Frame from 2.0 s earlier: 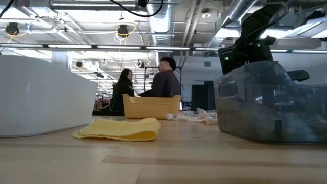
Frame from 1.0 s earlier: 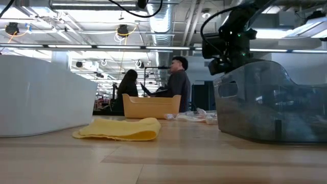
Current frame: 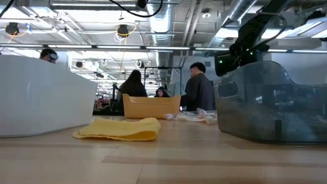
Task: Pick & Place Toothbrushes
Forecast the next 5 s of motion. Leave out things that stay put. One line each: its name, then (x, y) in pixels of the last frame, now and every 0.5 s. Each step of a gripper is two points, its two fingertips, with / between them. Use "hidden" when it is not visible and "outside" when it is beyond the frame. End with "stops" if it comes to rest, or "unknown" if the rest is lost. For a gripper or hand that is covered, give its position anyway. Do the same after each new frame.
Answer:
wrapped blue toothbrush: hidden hidden (264, 67) (271, 36) (275, 29) (281, 55) (289, 84) (292, 102) (291, 109) stops
robot's right gripper: (267, 123)/(252, 122) (266, 122)/(264, 122) (265, 101)/(265, 101) (270, 38)/(270, 38) (289, 29)/(289, 29) (284, 63)/(284, 63) (300, 87)/(300, 87) (305, 101)/(303, 101) (309, 77)/(293, 81) (232, 38)/(232, 44) (192, 64)/(199, 70)

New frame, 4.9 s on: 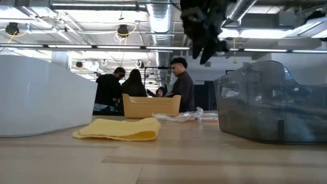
plastic-wrapped toothbrush: (201, 115) (201, 115) (201, 115) (201, 115) (203, 113) (204, 110) (210, 99) (235, 65) (291, 30) (313, 30) hidden
robot's right gripper: (195, 58)/(201, 63) (195, 83)/(202, 88) (197, 101)/(205, 104) (193, 111)/(202, 114) (196, 115)/(205, 117) (199, 121)/(207, 122) (206, 105)/(207, 105) (223, 66)/(224, 66) (282, 37)/(283, 37) outside outside

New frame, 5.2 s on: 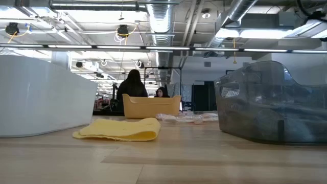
robot's right gripper: outside outside outside outside (306, 58)/outside (230, 44)/(242, 47) (198, 54)/(204, 58) (203, 85)/(207, 87) (197, 104)/(201, 106) (197, 110)/(201, 111) (196, 110)/(200, 111)

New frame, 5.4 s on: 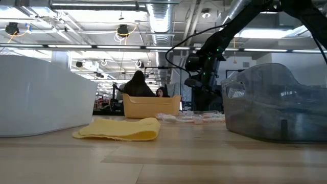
plastic-wrapped toothbrush: (209, 116) (209, 117) (209, 117) (210, 116) (213, 114) (216, 99) (229, 66) (258, 44) (288, 36) (317, 28) (324, 29)
robot's left gripper: outside outside outside (135, 25)/(137, 22) (139, 27)/(141, 24) (139, 26)/(141, 23) (135, 19)/(136, 14) (115, 7)/(115, 1) outside outside outside
robot's right gripper: (198, 110)/(202, 111) (203, 119)/(208, 120) (202, 118)/(206, 119) (202, 118)/(206, 119) (205, 119)/(206, 119) (207, 104)/(208, 105) (226, 69)/(228, 69) (255, 47)/(258, 47) (325, 44)/outside outside outside

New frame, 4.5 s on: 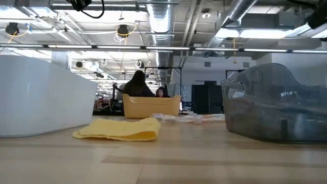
translucent gray bin: (285, 105) (285, 105) (285, 105) (285, 104) (276, 104) (274, 104) stops
wrapped blue toothbrush: (295, 110) (295, 110) (296, 110) (295, 110) (286, 110) (283, 110) stops
plastic-wrapped toothbrush: (317, 28) (324, 29) hidden hidden hidden hidden hidden hidden hidden hidden hidden
robot's right gripper: outside outside outside outside outside outside (273, 43)/(301, 42) (231, 59)/(247, 61) (219, 67)/(230, 70) (215, 95)/(228, 98) (203, 99)/(218, 104)

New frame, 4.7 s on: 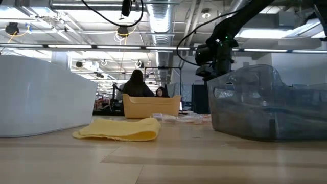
wrapped teal toothbrush: (207, 117) (207, 117) (207, 117) (207, 117) (207, 117) (207, 117) (209, 114) (214, 105) (221, 90) (223, 80) (257, 29)
robot's right gripper: (213, 99)/(227, 102) (205, 101)/(221, 104) (206, 102)/(223, 104) (211, 111)/(228, 111) (209, 118)/(225, 119) (212, 119)/(222, 119) (220, 117)/(222, 117) (222, 101)/(223, 101) (222, 89)/(223, 89) (223, 81)/(223, 81) (254, 17)/(254, 18)

